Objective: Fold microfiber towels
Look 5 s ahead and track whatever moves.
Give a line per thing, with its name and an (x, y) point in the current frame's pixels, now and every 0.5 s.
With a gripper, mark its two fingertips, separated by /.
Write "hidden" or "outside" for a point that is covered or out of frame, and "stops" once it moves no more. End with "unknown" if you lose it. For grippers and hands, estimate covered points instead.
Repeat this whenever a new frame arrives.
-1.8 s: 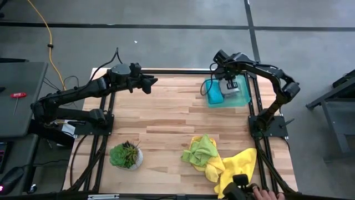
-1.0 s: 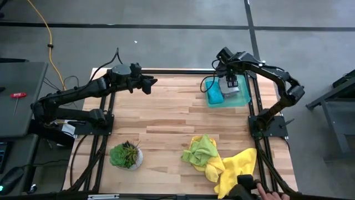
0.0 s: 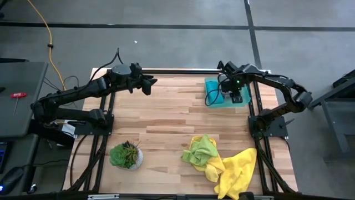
robot's right gripper: (230, 96)/(229, 92) (229, 97)/(228, 92) (230, 98)/(228, 91) (230, 97)/(229, 91) (229, 95)/(228, 94) (226, 96)/(226, 96) (227, 93)/(227, 93) (230, 98)/(230, 98) (230, 100)/(230, 100) (229, 98)/(229, 97) (232, 97)/(231, 92)

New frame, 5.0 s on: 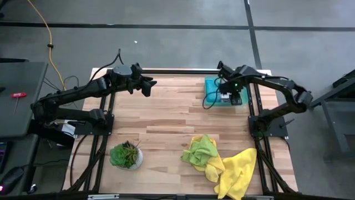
robot's left gripper: (153, 79)/(156, 82) (153, 79)/(156, 82) (153, 80)/(157, 82) (153, 80)/(157, 82) (155, 82)/(158, 86) (166, 97)/(168, 101) (180, 133)/(179, 138) (184, 152)/(186, 154) stops
robot's right gripper: (232, 97)/(231, 92) (226, 83)/(226, 82) (226, 82)/(226, 82) (218, 82)/(218, 82) (212, 86)/(212, 86) (201, 107)/(201, 107) (206, 109)/(207, 105) (207, 111)/(209, 106) stops

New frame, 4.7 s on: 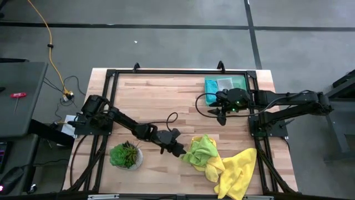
green microfiber towel: (200, 151) (200, 151) (201, 151) (201, 151) (197, 146) (178, 121) (167, 109) (168, 116) (169, 119) (169, 117) (170, 116)
robot's left gripper: (186, 153)/(186, 153) (185, 151)/(187, 153) (190, 154)/(192, 156) (190, 157)/(190, 157) (188, 143)/(188, 143) (172, 99)/(172, 99) (169, 101)/(169, 101) (156, 126)/(156, 126) (151, 133)/(151, 133) (152, 126)/(152, 126) (154, 127)/(154, 127)
robot's right gripper: (208, 111)/(209, 106) (208, 111)/(209, 106) (208, 111)/(209, 106) (208, 111)/(210, 106) (207, 111)/(209, 106) (202, 105)/(203, 100) (197, 106)/(198, 101) (191, 112)/(193, 107) (186, 118)/(187, 114) (179, 111)/(181, 107) (184, 112)/(184, 112)

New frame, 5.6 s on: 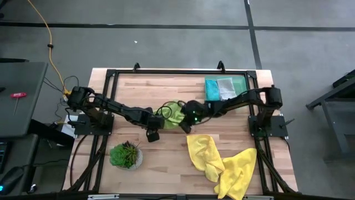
green microfiber towel: (170, 116) (171, 116) (171, 116) (171, 116) (171, 116) (174, 120) stops
robot's right gripper: (179, 126)/(179, 126) (183, 125)/(183, 125) (179, 123)/(179, 123) (185, 133)/(185, 133) (181, 119)/(181, 119) (184, 134)/(184, 134) (183, 131)/(183, 131) (183, 134)/(183, 129) (183, 134)/(183, 129) (183, 132)/(183, 131) (184, 130)/(184, 129)

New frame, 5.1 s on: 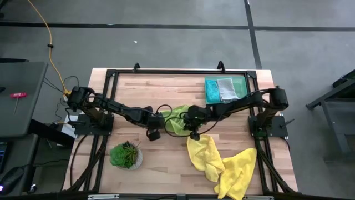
green microfiber towel: (176, 120) (177, 118) (176, 116) (173, 112) (167, 98) (164, 82) (166, 88) (166, 105) (167, 111) (166, 108) (165, 106)
robot's left gripper: (156, 125)/(156, 125) (154, 125)/(154, 125) (152, 124)/(152, 124) (151, 113)/(151, 113) (141, 89)/(141, 89) (130, 67)/(130, 67) (137, 88)/(137, 88) (139, 118)/(139, 118) (140, 123)/(140, 123) (141, 103)/(141, 103) (142, 96)/(142, 96)
robot's right gripper: (184, 129)/(184, 129) (186, 122)/(186, 121) (187, 117)/(187, 117) (188, 105)/(188, 105) (189, 89)/(189, 89) (194, 65)/(194, 65) (195, 89)/(195, 89) (195, 114)/(195, 114) (196, 119)/(196, 119) (193, 109)/(193, 109) (194, 104)/(194, 104)

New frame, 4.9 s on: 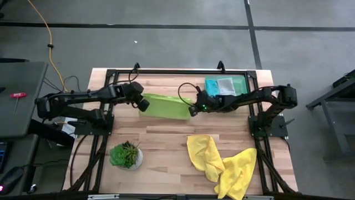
robot's left gripper: (143, 97)/(143, 97) (142, 95)/(142, 95) (142, 92)/(142, 92) (139, 87)/(142, 89) (143, 94)/(145, 98) (141, 105)/(143, 109) (140, 107)/(140, 112) (139, 102)/(139, 108) (142, 107)/(141, 112) (140, 109)/(140, 113) (143, 116)/(143, 116)
robot's right gripper: (194, 105)/(194, 105) (194, 100)/(194, 100) (195, 99)/(195, 99) (194, 95)/(198, 93) (191, 100)/(194, 96) (194, 112)/(197, 108) (193, 111)/(195, 107) (191, 110)/(193, 106) (191, 110)/(193, 106) (189, 113)/(191, 109) (187, 118)/(188, 113)

